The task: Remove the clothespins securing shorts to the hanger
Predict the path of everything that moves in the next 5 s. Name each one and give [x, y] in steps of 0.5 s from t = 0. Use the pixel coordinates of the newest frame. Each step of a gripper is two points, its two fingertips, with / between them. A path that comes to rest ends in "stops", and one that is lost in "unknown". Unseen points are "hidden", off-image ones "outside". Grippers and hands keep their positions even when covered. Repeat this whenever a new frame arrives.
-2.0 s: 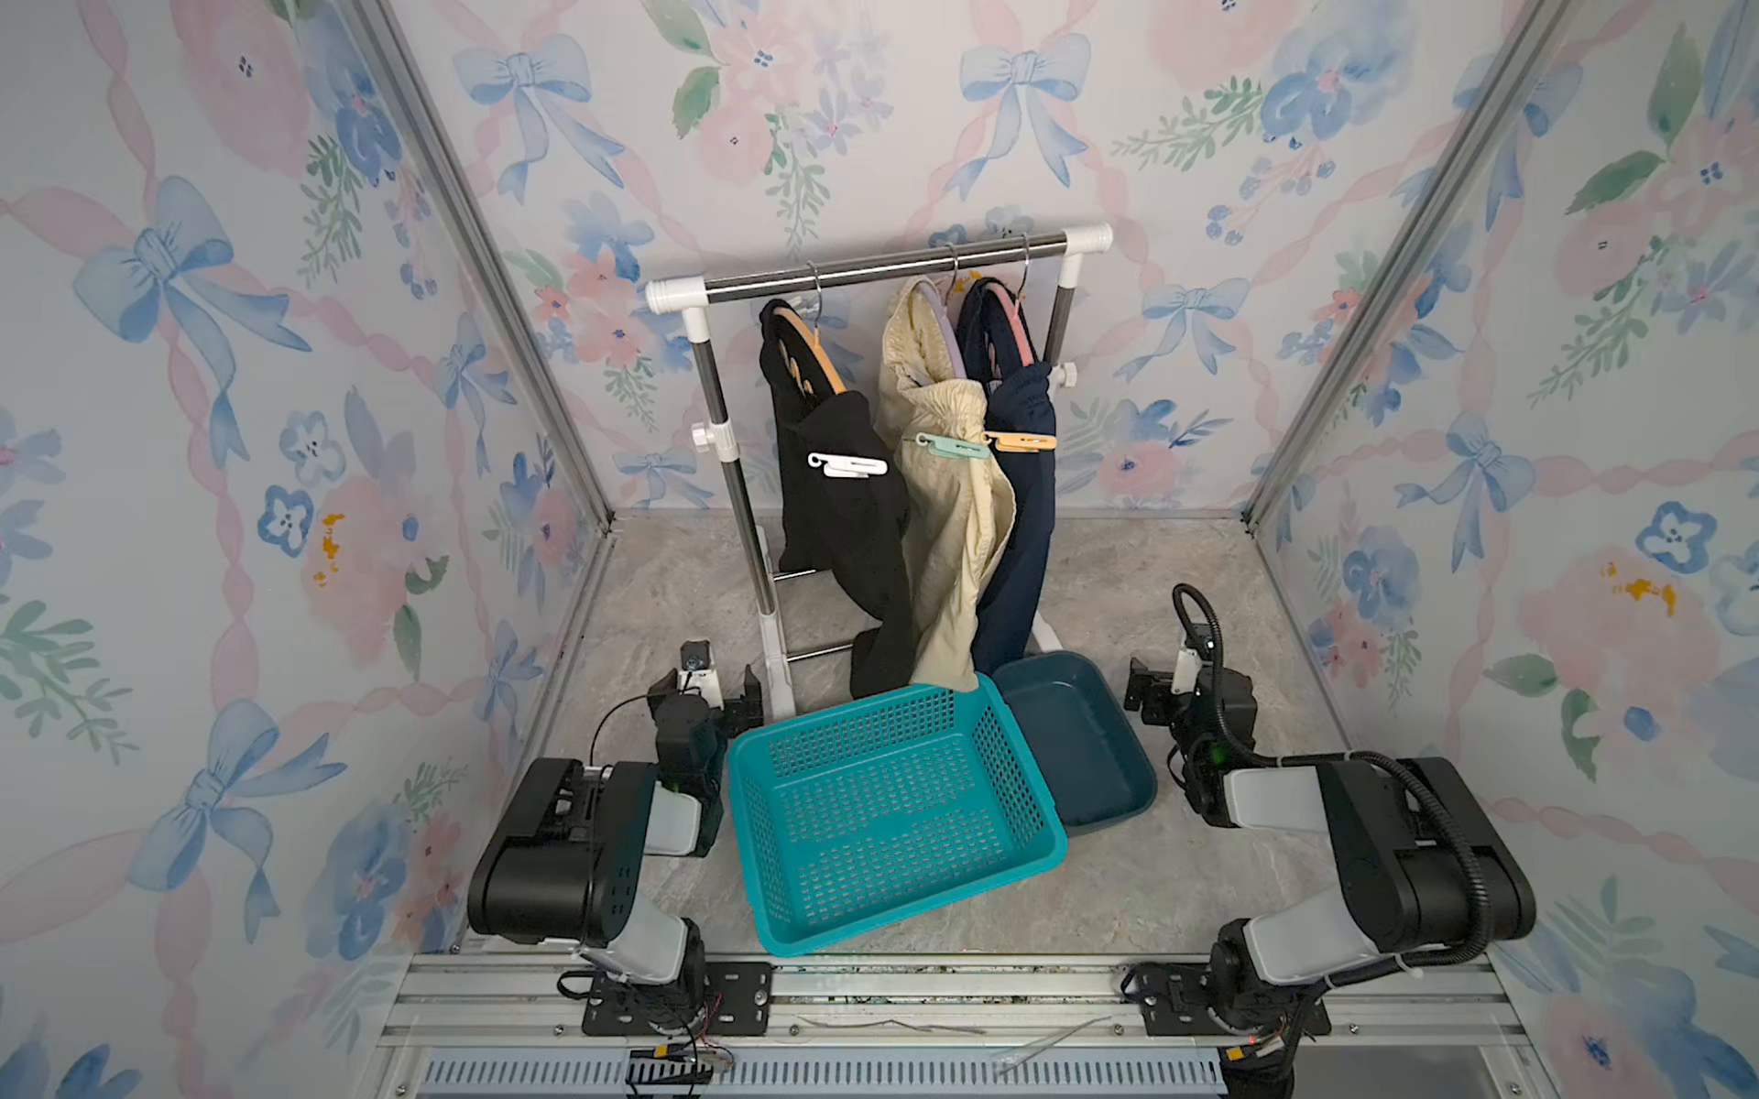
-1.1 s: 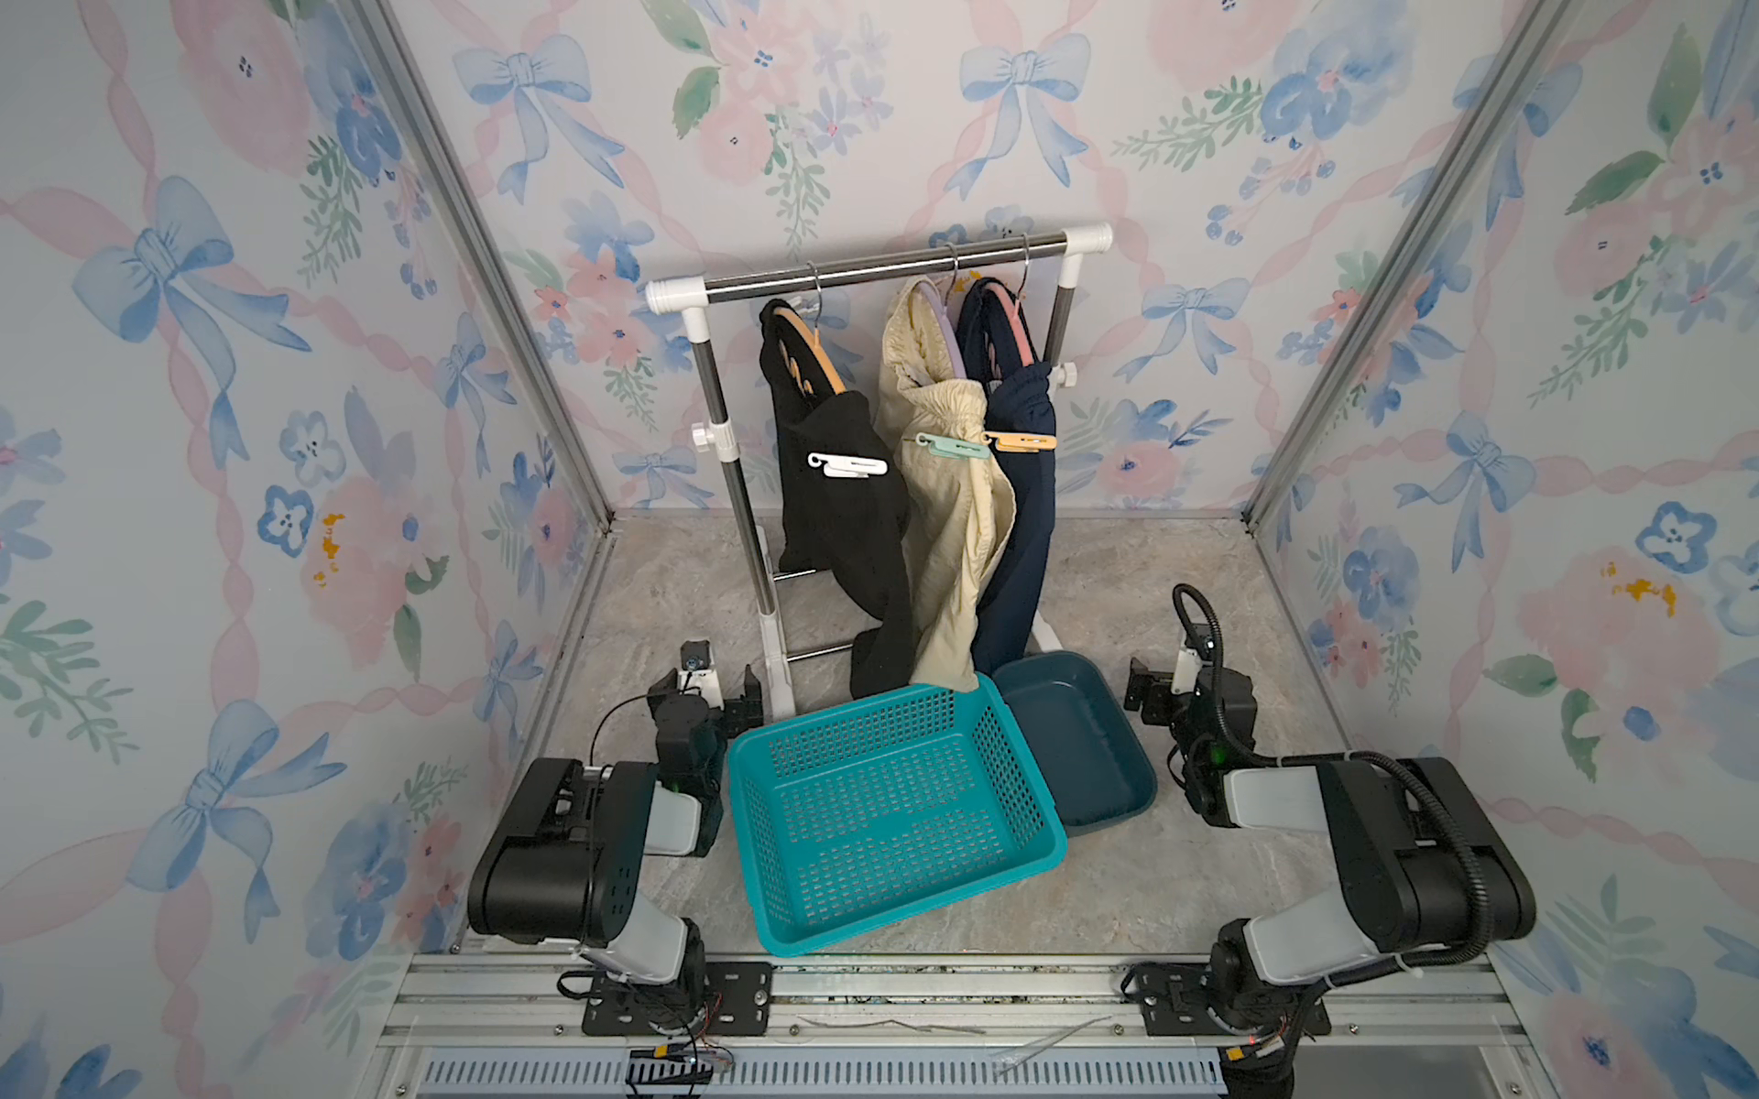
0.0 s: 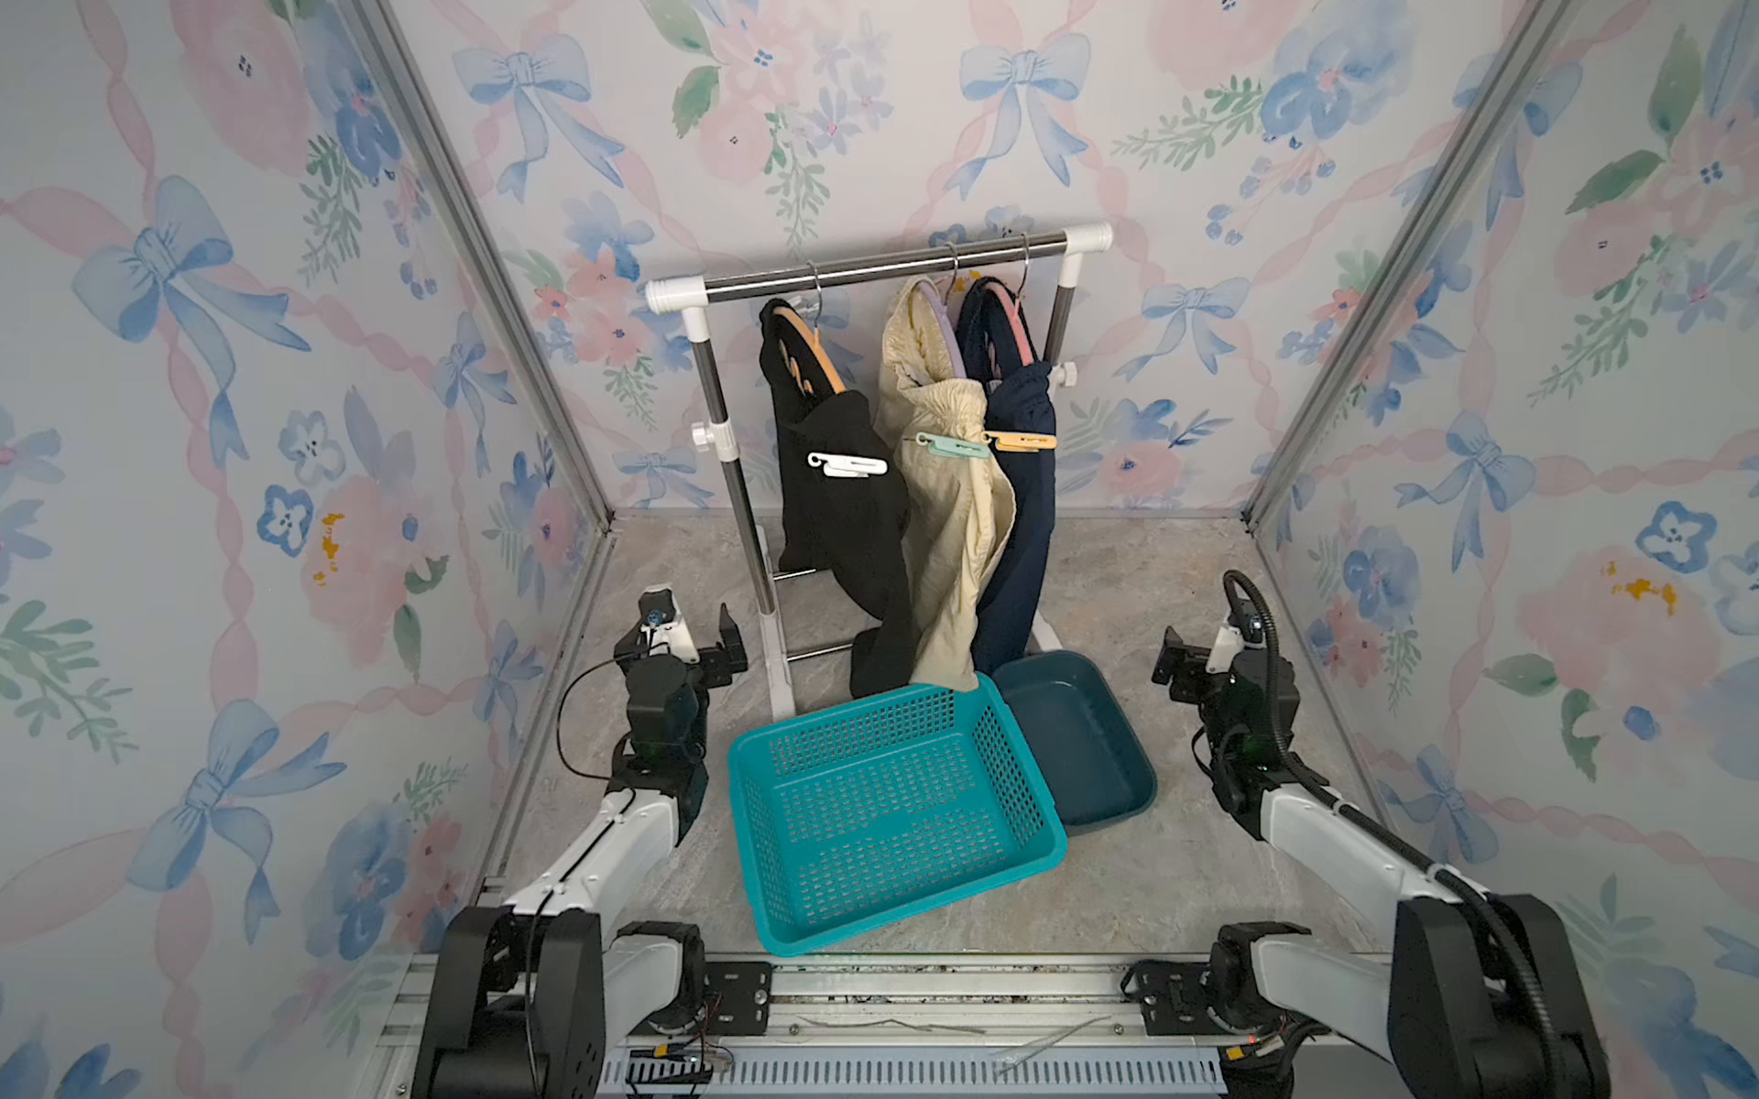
white clothespin: [847, 464] [847, 464] [847, 464] [847, 464] [847, 464] [847, 464] [837, 466] [824, 469] [825, 470] [818, 470] [792, 470]
robot's left gripper: [650, 621]/[724, 609] [616, 595]/[690, 565] [705, 557]/[782, 543] [751, 449]/[835, 434] [799, 360]/[889, 348] [816, 349]/[884, 345] [797, 362]/[850, 358] [795, 368]/[833, 366] [803, 367]/[840, 364] [807, 369]/[839, 366] [812, 366]/[821, 365]
robot's right gripper: [1170, 631]/[1243, 643] [1198, 653]/[1275, 676] [1201, 678]/[1281, 704] [1218, 678]/[1302, 707] [1202, 670]/[1287, 697] [1201, 676]/[1288, 702] [1197, 676]/[1282, 703] [1185, 676]/[1269, 701] stops

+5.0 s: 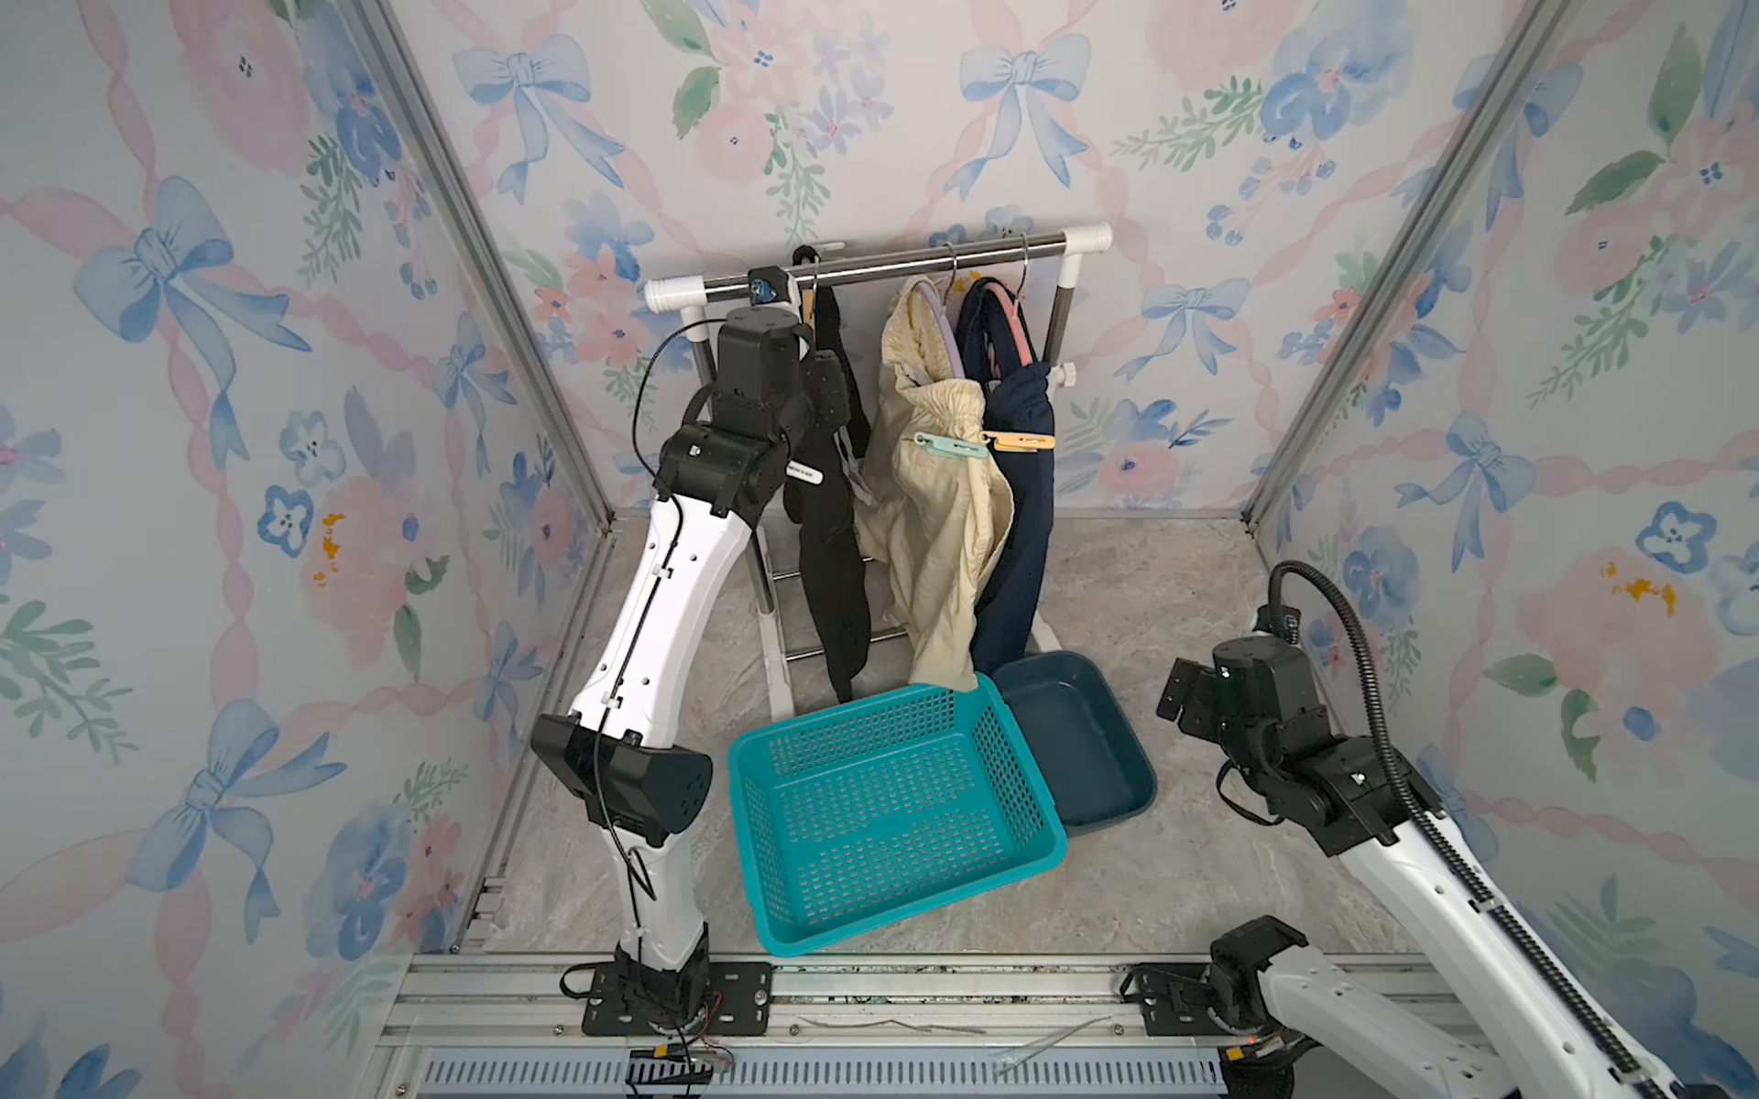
black shorts: [827, 489] [811, 486] [811, 486] [810, 493] [796, 518] [783, 539] [783, 541] [770, 563] [761, 599] [832, 656] [852, 702]
orange hanger: [808, 330] [802, 330] [811, 330] [808, 341] [804, 384] [791, 421] [778, 431] [764, 462] [748, 511] [807, 543] [847, 603]
white clothespin: [792, 470] [780, 464] [783, 462] [774, 476] [759, 526] [726, 585] [693, 618] [657, 659] [607, 742] [635, 762] hidden
white clothespin: hidden hidden hidden hidden [849, 337] [847, 356] [858, 338] [869, 343] [893, 360] [985, 397] [1028, 485]
robot's left gripper: [812, 366]/[821, 365] [806, 362]/[815, 361] [814, 357]/[823, 356] [808, 370]/[817, 370] [802, 425]/[811, 425] [783, 468]/[792, 468] [763, 482]/[773, 483] [742, 508]/[752, 511] [716, 572]/[725, 578] [749, 610]/[756, 619] [811, 631]/[817, 639]
robot's right gripper: [1174, 672]/[1257, 696] [1175, 671]/[1258, 696] [1177, 670]/[1260, 696] [1178, 667]/[1260, 693] [1182, 664]/[1265, 690] [1188, 669]/[1271, 697] [1202, 670]/[1285, 701] [1210, 668]/[1293, 700] [1204, 667]/[1285, 699] [1203, 676]/[1282, 709] [1184, 671]/[1258, 699]

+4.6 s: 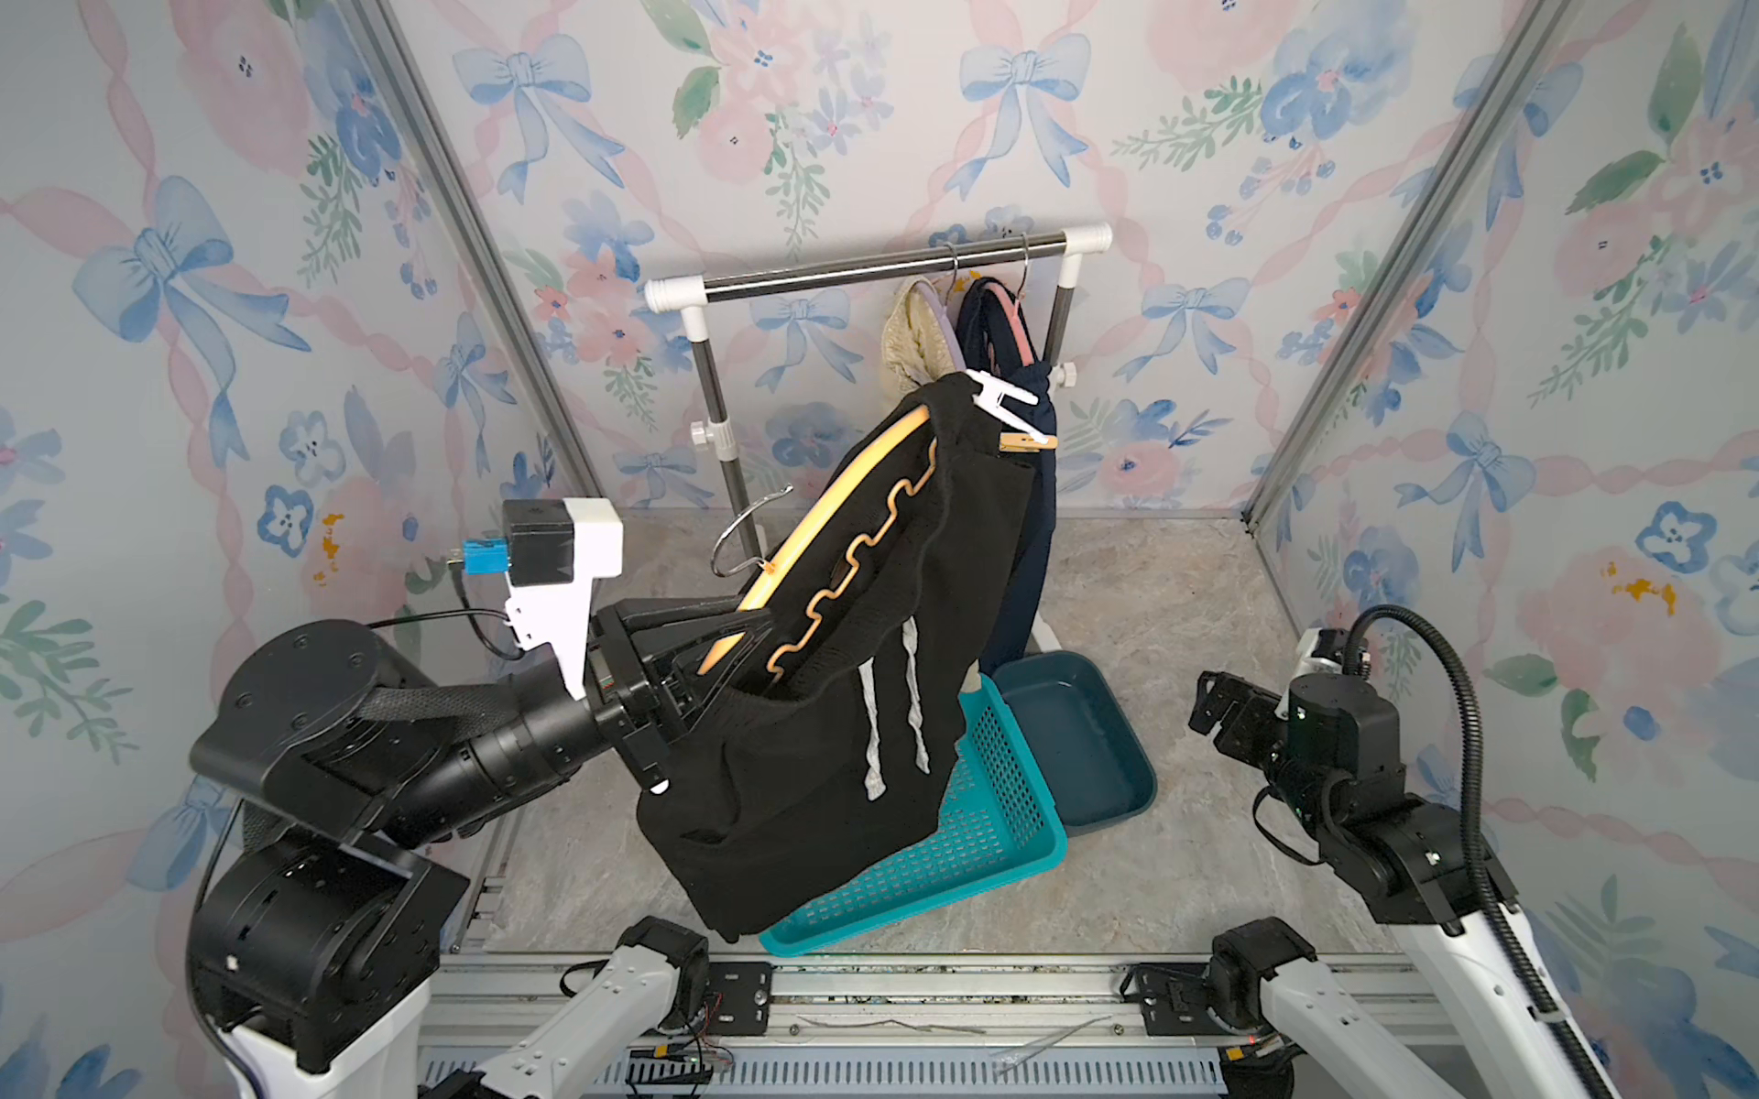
black shorts: [847, 668] [853, 711] [877, 753] [881, 772] [817, 760] [797, 787] [803, 809] [820, 803] [838, 791] stops
orange hanger: [819, 549] [853, 616] [860, 690] [831, 720] [813, 677] [803, 701] [827, 723] [865, 712] [901, 695] stops
white clothespin: [640, 767] hidden hidden hidden [638, 861] [640, 870] [664, 849] [706, 808] [750, 767] [745, 778] [745, 786]
white clothespin: [1003, 404] [1034, 505] [1057, 589] [1033, 608] [959, 574] [932, 615] [954, 657] [994, 659] [1033, 651] stops
robot's left gripper: [766, 602]/[773, 611] [810, 653]/[815, 662] [782, 793]/[786, 808] [777, 742]/[782, 754] [760, 737]/[766, 747] [766, 749]/[772, 756] [797, 751]/[803, 758] [840, 702]/[846, 708] [878, 704]/[883, 710] [873, 712]/[878, 719] [872, 719]/[877, 725]
robot's right gripper: [1203, 677]/[1281, 710] [1171, 668]/[1243, 695] [1115, 662]/[1171, 678] [1055, 675]/[1105, 676] [998, 701]/[1050, 693] [1003, 691]/[1061, 681] [1076, 688]/[1138, 685] [1097, 696]/[1158, 692] [1081, 718]/[1134, 698] [1035, 708]/[1087, 672] [1021, 687]/[1060, 655]

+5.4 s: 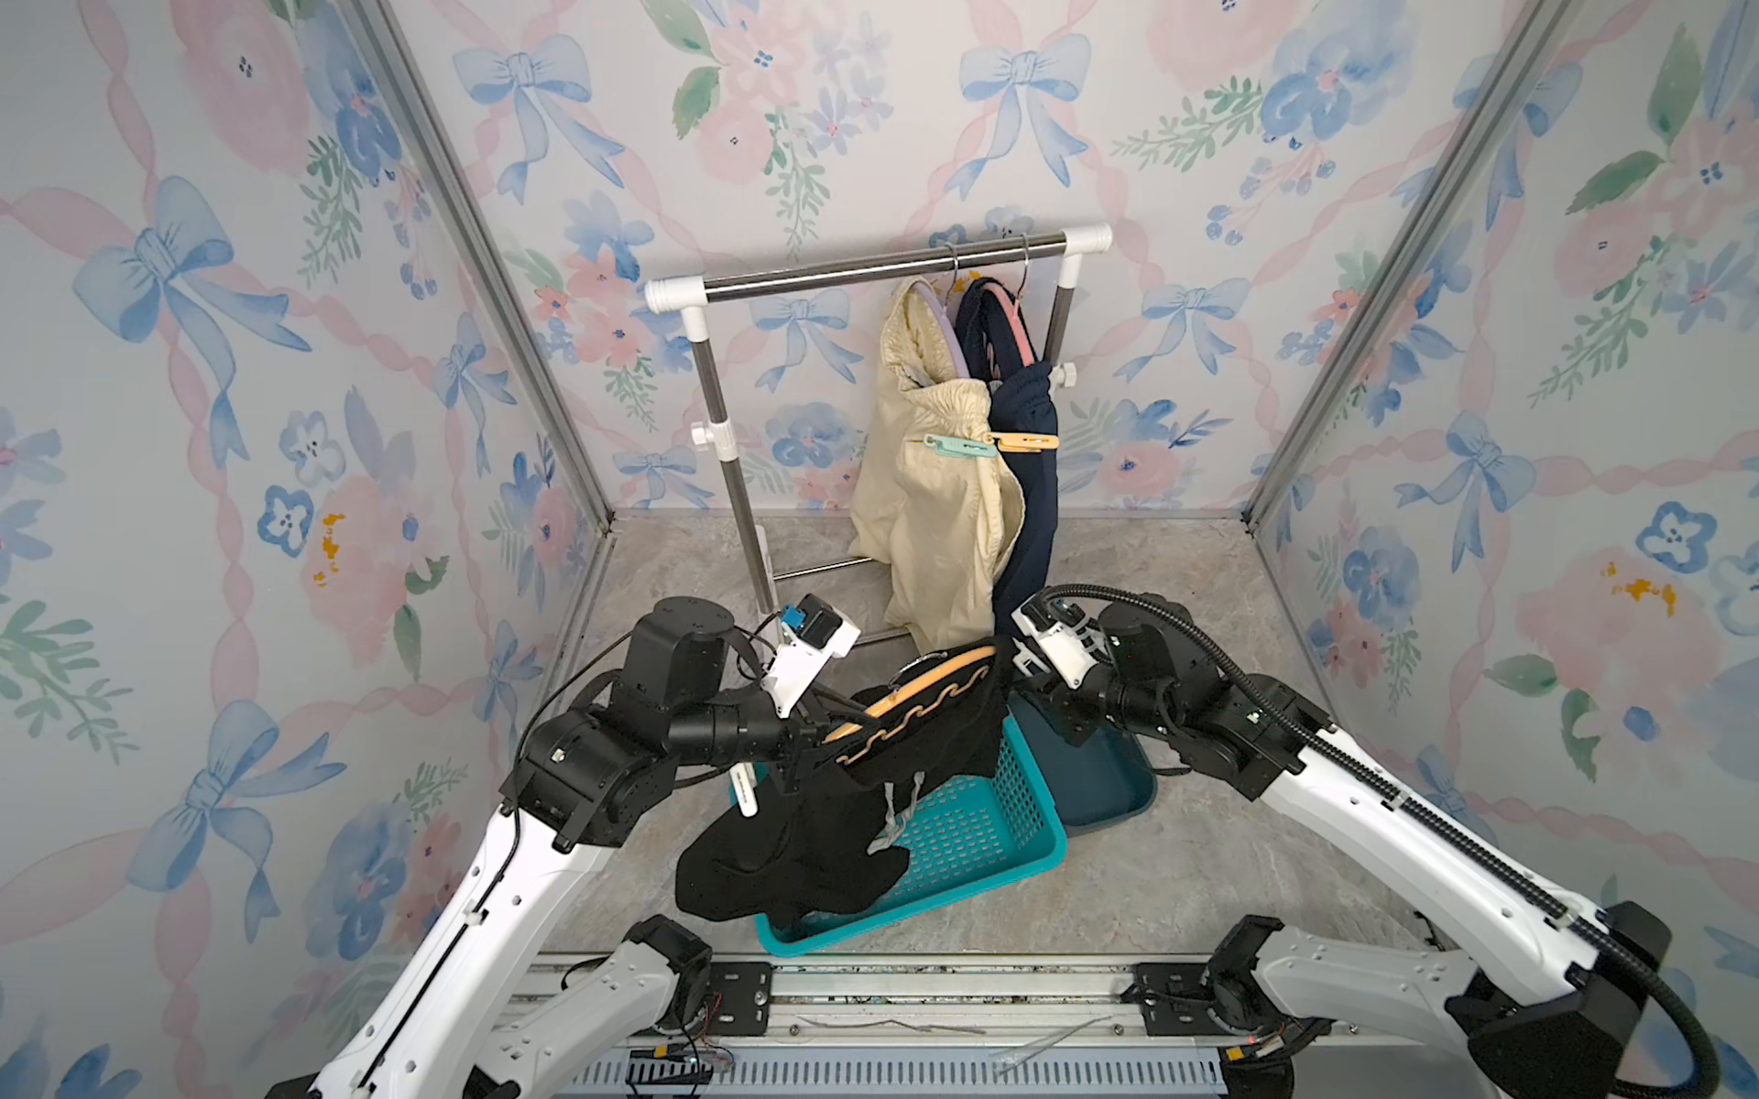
orange hanger: [899, 706] [899, 706] [896, 703] [882, 701] [885, 716] [919, 722] [937, 707] stops
white clothespin: [742, 789] [739, 791] [739, 794] [732, 794] [734, 798] [778, 777] [801, 758] stops
white clothespin: [1028, 662] [1025, 662] [1023, 659] [1071, 682] [1116, 734] hidden hidden [1119, 767] hidden hidden hidden
robot's left gripper: [872, 720]/[877, 726] [871, 725]/[876, 730] [867, 724]/[872, 730] [858, 717]/[863, 722] [859, 739]/[864, 744] [905, 736]/[909, 742] [922, 724]/[926, 730] stops
robot's right gripper: [1016, 685]/[1041, 661] [1015, 683]/[1033, 664] [1021, 677]/[1031, 667] [1066, 696]/[1076, 689] [1106, 756]/[1120, 757] [1104, 753]/[1125, 757] [1102, 739]/[1145, 749] [1073, 713]/[1111, 706] [994, 726]/[1030, 698] [946, 706]/[983, 678] [935, 693]/[954, 678]

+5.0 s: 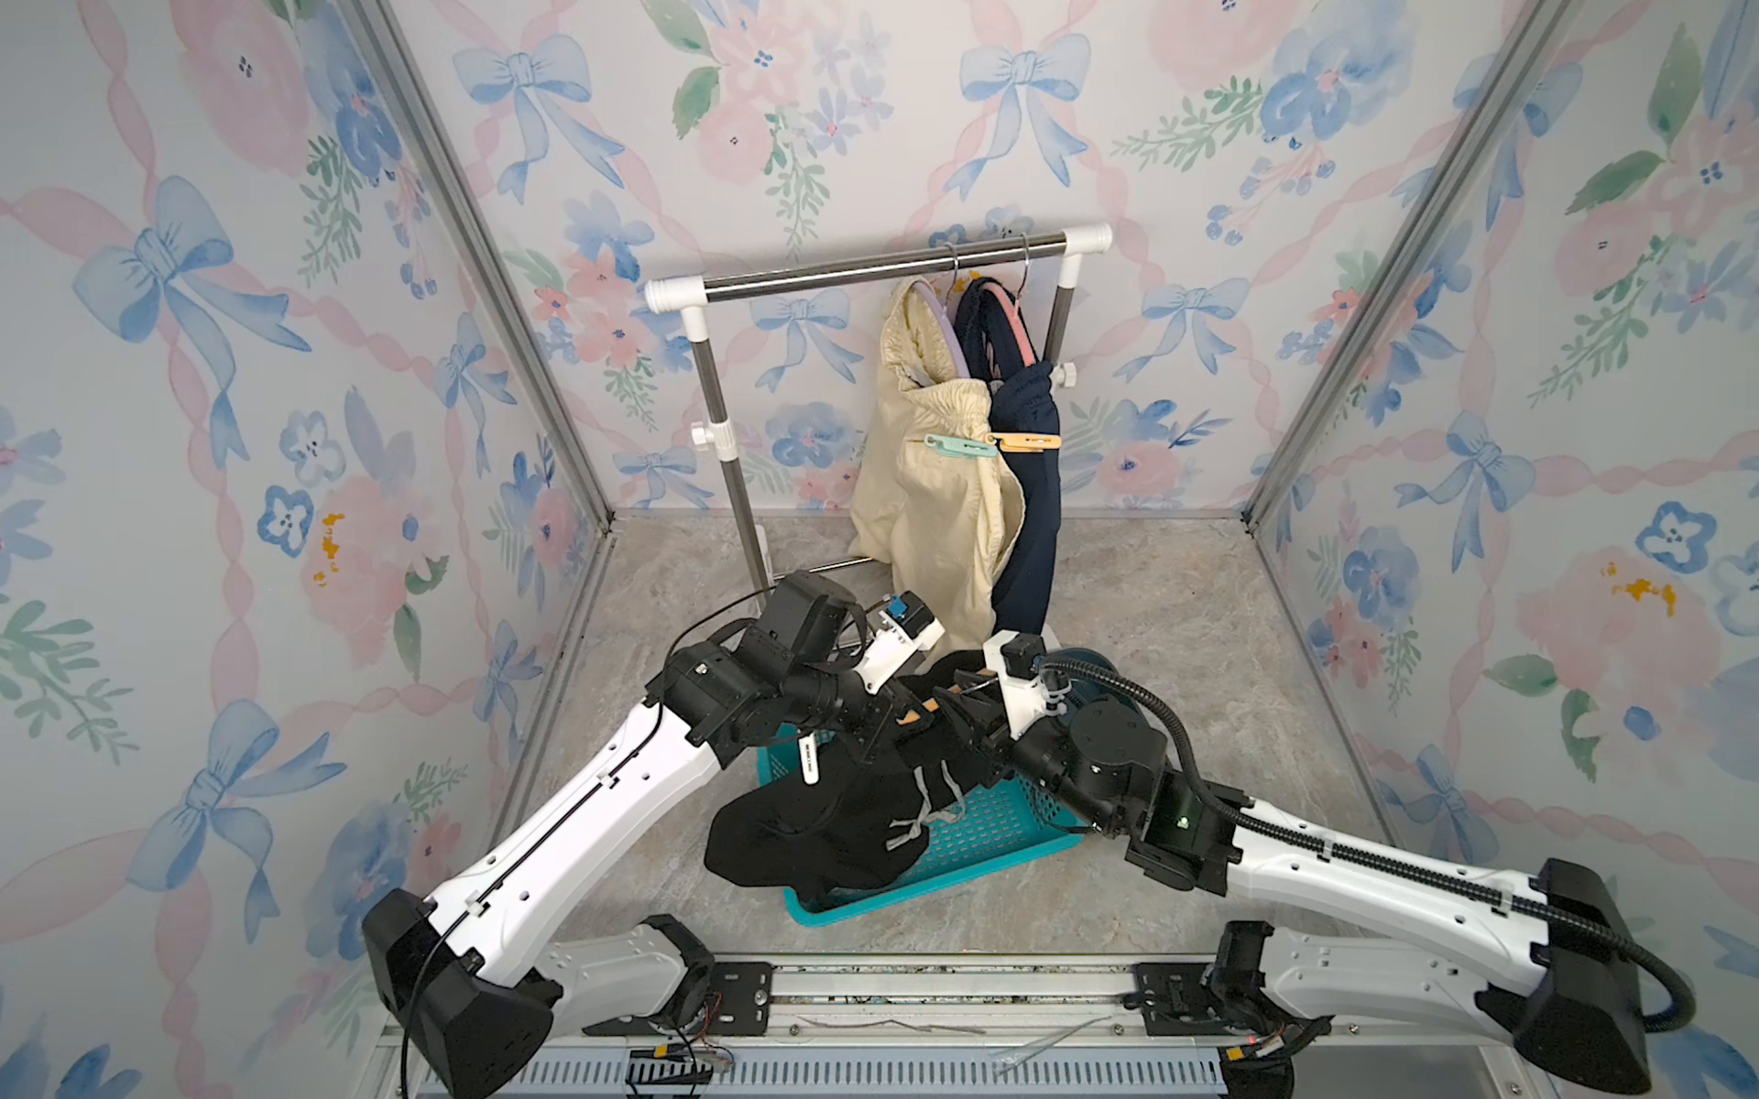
robot's left gripper: [925, 717]/[930, 721] [926, 714]/[931, 718] [868, 663]/[914, 700] [772, 691]/[840, 710] [816, 726]/[862, 733] [836, 724]/[867, 727] [839, 731]/[865, 732] [845, 735]/[857, 735] [846, 732]/[855, 732] [834, 707]/[843, 706] [796, 668]/[808, 668]

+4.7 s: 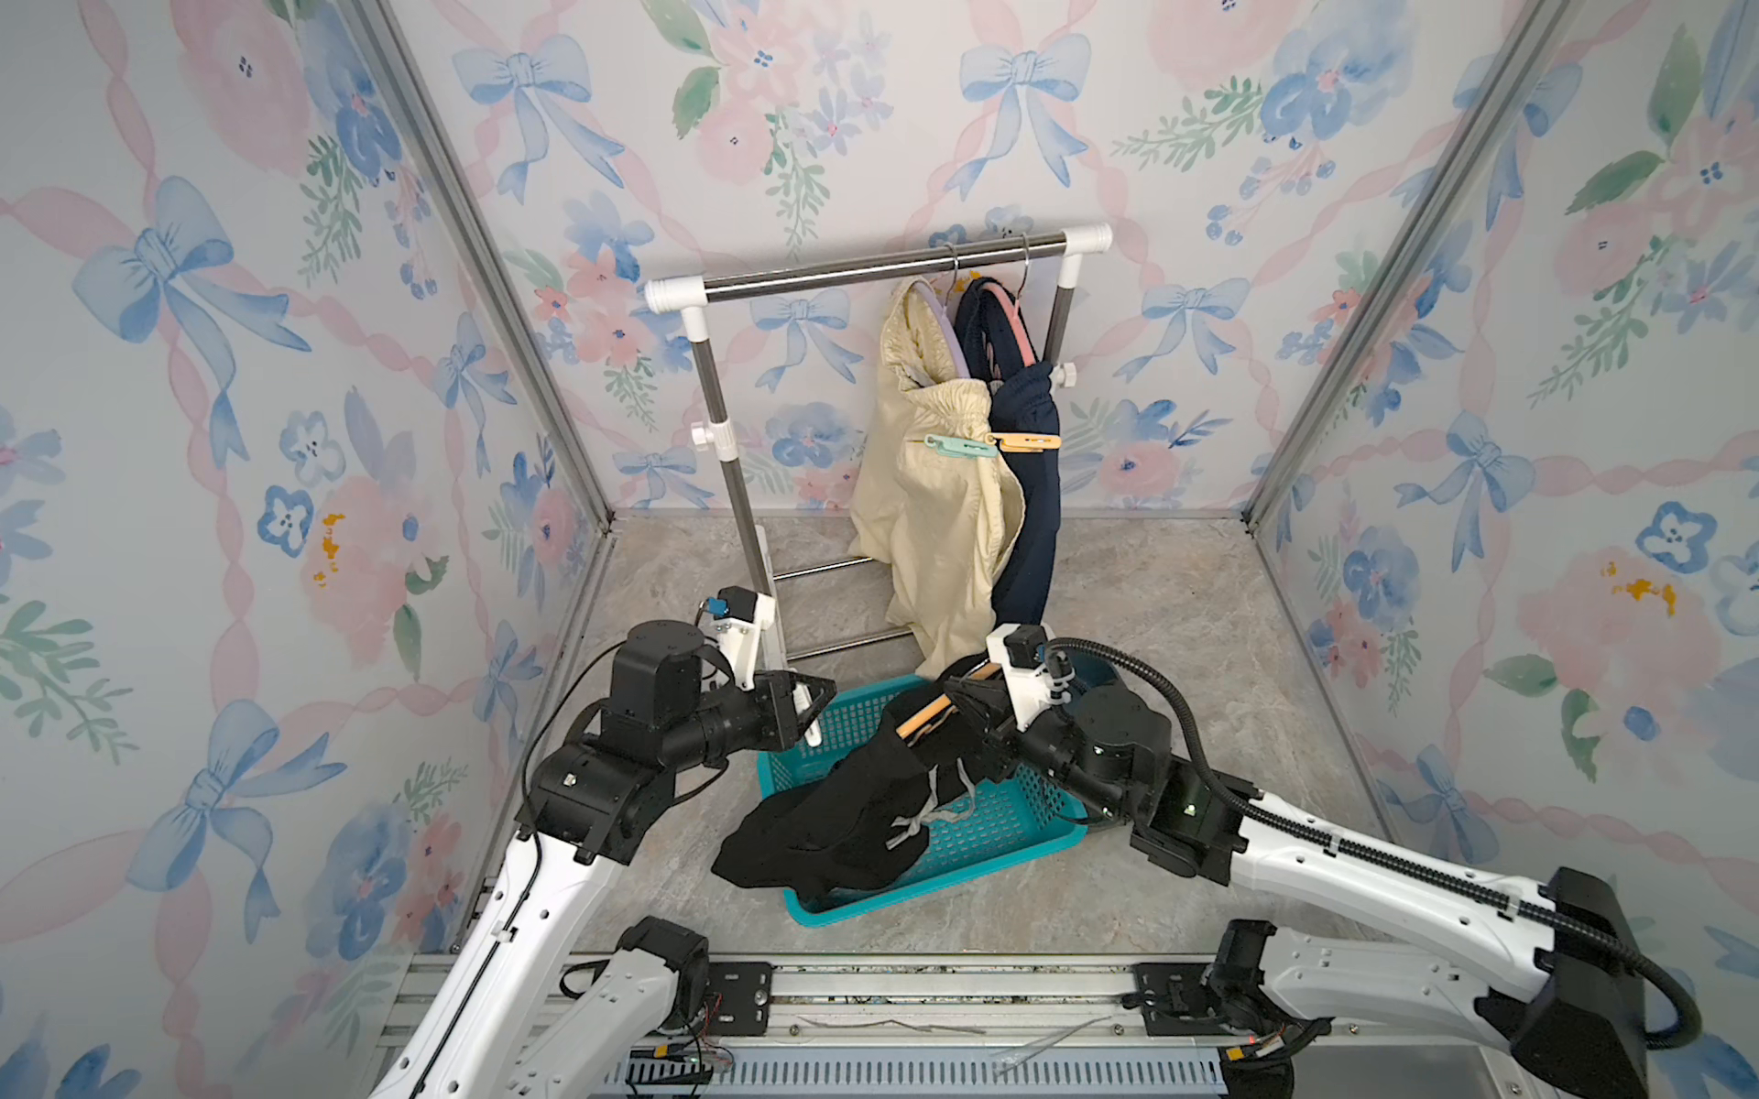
orange hanger: [932, 712] [905, 708] [883, 699] [877, 679] stops
white clothespin: [805, 714] hidden hidden hidden hidden hidden hidden hidden hidden [1096, 749] [1094, 750]
robot's left gripper: [821, 688]/[832, 687] [781, 658]/[794, 659] [781, 649]/[795, 650] [784, 651]/[798, 653] [785, 648]/[799, 649] [817, 653]/[830, 657] [992, 671]/[1004, 679] [1103, 668]/[1114, 676] [1110, 662]/[1140, 684] [1084, 688]/[1109, 709] [872, 655]/[913, 668]
robot's right gripper: [949, 685]/[951, 683] [906, 696]/[924, 685] [864, 685]/[899, 666] [872, 701]/[912, 683] [885, 682]/[937, 660] [938, 692]/[993, 669] [1120, 685]/[1198, 692] [1204, 709]/[1287, 732] [1198, 707]/[1281, 730] [1180, 705]/[1262, 726] [1141, 700]/[1219, 716]

